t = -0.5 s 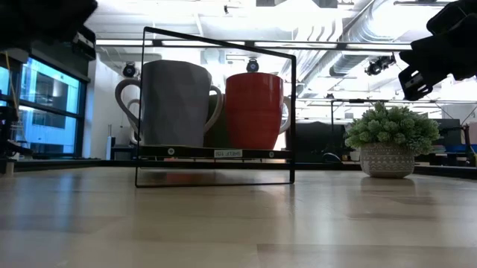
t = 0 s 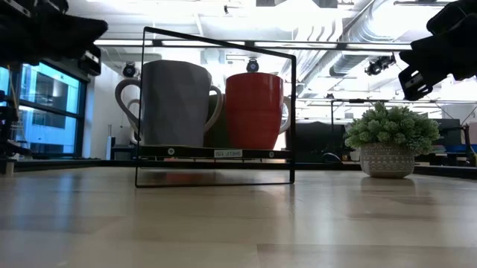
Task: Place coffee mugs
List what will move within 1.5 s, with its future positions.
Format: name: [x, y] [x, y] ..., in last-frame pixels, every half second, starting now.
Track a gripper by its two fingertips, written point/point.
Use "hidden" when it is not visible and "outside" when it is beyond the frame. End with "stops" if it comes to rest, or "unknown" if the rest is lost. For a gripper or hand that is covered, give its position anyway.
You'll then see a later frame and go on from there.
robot's left gripper: [108, 23]/[108, 23] [112, 34]/[112, 34] stops

